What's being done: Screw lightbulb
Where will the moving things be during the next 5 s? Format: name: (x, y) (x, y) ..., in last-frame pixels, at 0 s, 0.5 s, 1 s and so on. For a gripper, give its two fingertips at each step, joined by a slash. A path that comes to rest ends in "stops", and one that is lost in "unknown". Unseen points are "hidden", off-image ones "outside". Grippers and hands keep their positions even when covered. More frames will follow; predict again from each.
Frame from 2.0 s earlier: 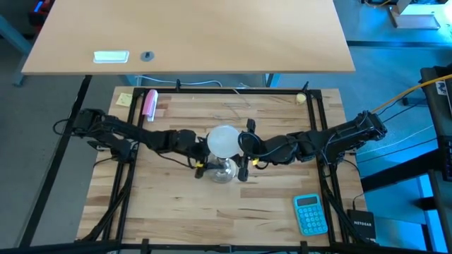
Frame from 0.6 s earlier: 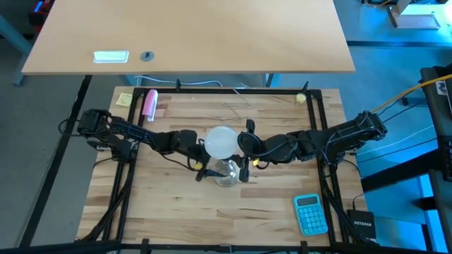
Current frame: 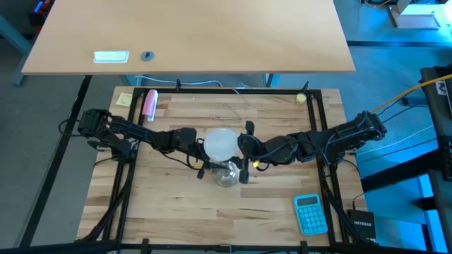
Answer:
white light bulb: (221, 145) (224, 143) (230, 143) (236, 143) (241, 144) (240, 150) (240, 141) (241, 132) (238, 131) stops
chrome lamp base with socket: (225, 167) (227, 158) (229, 158) (230, 159) (230, 159) (228, 158) (227, 155) (226, 151) (223, 153) (221, 159) (219, 161)
robot's left gripper: (231, 163)/(228, 169) (233, 149)/(233, 156) (238, 153)/(238, 159) (237, 169)/(235, 176) (234, 150)/(235, 157) (230, 154)/(231, 161) (228, 152)/(230, 158) (226, 147)/(229, 153) (226, 147)/(230, 152) (219, 153)/(222, 168) (226, 154)/(223, 166)
robot's right gripper: (218, 156)/(220, 147) (223, 154)/(224, 144) (237, 150)/(236, 140) (234, 168)/(231, 158) (229, 149)/(230, 139) (227, 156)/(229, 146) (229, 152)/(231, 143) (227, 141)/(231, 134) (226, 140)/(231, 133) (224, 145)/(228, 137) (223, 146)/(227, 139)

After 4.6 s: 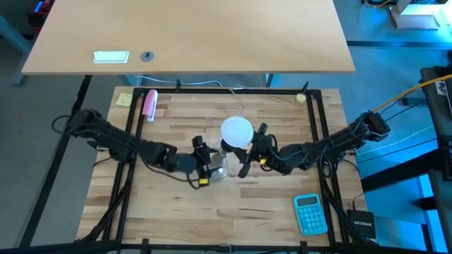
white light bulb: (236, 133) (235, 134) (235, 135) (233, 134) (232, 128) (231, 131) (230, 134) (230, 136) stops
robot's left gripper: (219, 152)/(222, 166) (226, 155)/(222, 167) (226, 154)/(224, 160) (221, 150)/(223, 156) (226, 152)/(229, 157) (220, 150)/(225, 166) (218, 150)/(223, 166) (218, 150)/(223, 166) (218, 150)/(223, 166) (213, 146)/(219, 161) (212, 146)/(218, 162)
robot's right gripper: (223, 145)/(228, 137) (223, 146)/(227, 139) (222, 147)/(226, 139) (225, 139)/(230, 131) (224, 135)/(229, 128) (221, 141)/(226, 133) (220, 145)/(224, 136) (220, 145)/(225, 134) (220, 148)/(226, 134) (221, 149)/(227, 135) (225, 153)/(231, 138)

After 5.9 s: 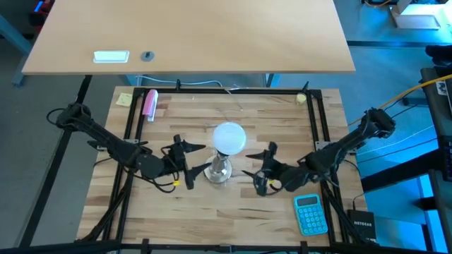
white light bulb: (229, 139) (229, 139) (227, 137) (227, 140) (227, 139) (224, 138) (220, 137) (220, 138) (215, 151) (214, 162) (213, 168)
chrome lamp base with socket: (220, 163) (220, 163) (220, 162) (220, 163) (219, 161) (218, 161) (218, 160) (218, 161) (220, 169) (221, 177) (221, 181)
robot's left gripper: (206, 146)/(212, 162) (205, 144)/(211, 160) (205, 143)/(211, 160) (206, 142)/(211, 159) (204, 143)/(210, 160) (216, 137)/(228, 153) (218, 128)/(230, 141) (222, 133)/(227, 140) (220, 144)/(223, 153) (226, 175)/(223, 184) (227, 159)/(222, 178)
robot's right gripper: (242, 169)/(246, 155) (228, 165)/(231, 152) (220, 165)/(223, 153) (215, 162)/(218, 149) (216, 158)/(217, 152) (214, 155)/(216, 149) (214, 154)/(216, 148) (214, 154)/(216, 147) (215, 170)/(215, 162) (217, 191)/(215, 183) (215, 184)/(214, 176)

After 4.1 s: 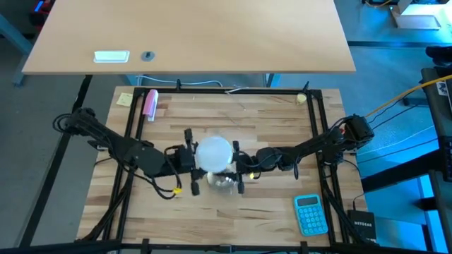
white light bulb: (214, 154) (214, 164) (212, 165) (208, 154) (209, 141) (210, 133) (208, 133) (213, 144) (210, 164) (211, 175) (215, 171)
chrome lamp base with socket: (220, 171) (221, 178) (220, 179) (219, 170) (220, 161) (220, 156) (220, 156) (220, 163) (223, 174) (225, 181) (227, 178)
robot's left gripper: (224, 150)/(225, 159) (227, 174)/(224, 183) (224, 154)/(221, 175) (209, 147)/(211, 169) (200, 136)/(210, 154) (209, 124)/(222, 140) (216, 126)/(223, 135) (222, 139)/(226, 148) (230, 173)/(226, 183) (229, 172)/(223, 181) (228, 157)/(220, 177)
robot's right gripper: (215, 176)/(214, 168) (218, 191)/(215, 184) (214, 181)/(213, 173) (213, 169)/(214, 161) (214, 157)/(217, 150) (216, 152)/(219, 146) (216, 152)/(219, 146) (215, 162)/(216, 155) (220, 185)/(218, 177) (220, 183)/(218, 175) (218, 177)/(217, 169)

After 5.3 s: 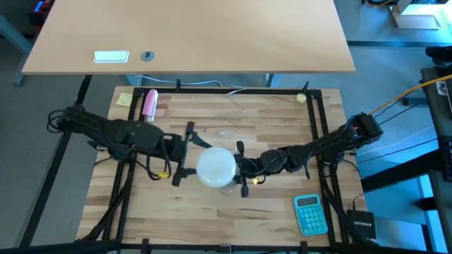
white light bulb: (216, 167) (214, 142) (212, 132) (212, 134) (211, 145) (201, 172) (201, 170) (203, 148) (201, 121) (201, 112) (201, 114)
chrome lamp base with socket: (227, 176) (224, 161) (224, 152) (224, 153) (225, 159) (227, 175) (227, 174) (227, 160) (227, 144) (227, 139) (227, 139)
robot's left gripper: (217, 149)/(212, 169) (202, 135)/(210, 151) (209, 126)/(220, 141) (218, 126)/(225, 136) (218, 138)/(222, 148) (218, 171)/(215, 180) (222, 160)/(215, 175) (205, 137)/(209, 158) (198, 132)/(206, 150) (211, 123)/(222, 137) (209, 137)/(220, 150)
robot's right gripper: (218, 174)/(217, 166) (218, 153)/(220, 146) (218, 148)/(221, 141) (218, 148)/(221, 141) (216, 158)/(217, 151) (220, 184)/(218, 176) (219, 180)/(218, 172) (217, 159)/(219, 151) (219, 138)/(222, 131) (220, 134)/(224, 127) (220, 134)/(223, 127)

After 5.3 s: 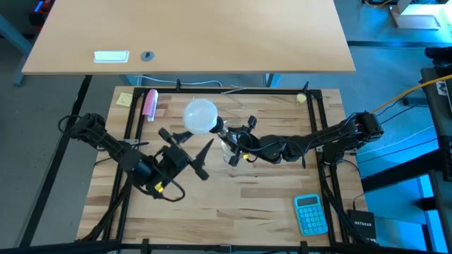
white light bulb: (201, 117) (201, 117) (206, 124) (200, 156) (196, 178) (203, 172) (215, 155) (229, 143) (229, 144) (223, 141) (225, 138)
chrome lamp base with socket: (227, 140) (227, 140) (228, 144) (227, 162) (229, 177) (231, 176) (233, 168) (236, 162) stops
robot's left gripper: (201, 126)/(213, 138) (206, 110)/(218, 120) (213, 117)/(220, 125) (217, 150)/(220, 161) (221, 175)/(217, 185) (224, 164)/(216, 181) (214, 150)/(210, 172) (212, 146)/(215, 166) (212, 147)/(216, 166) (217, 150)/(222, 170) (217, 144)/(225, 165)
robot's right gripper: (220, 134)/(223, 127) (220, 134)/(223, 127) (220, 137)/(223, 130) (218, 167)/(218, 159) (223, 187)/(220, 179) (220, 180)/(219, 172) (227, 155)/(228, 147) (230, 161)/(230, 153) (231, 162)/(232, 154) (229, 159)/(231, 151) (229, 158)/(231, 151)

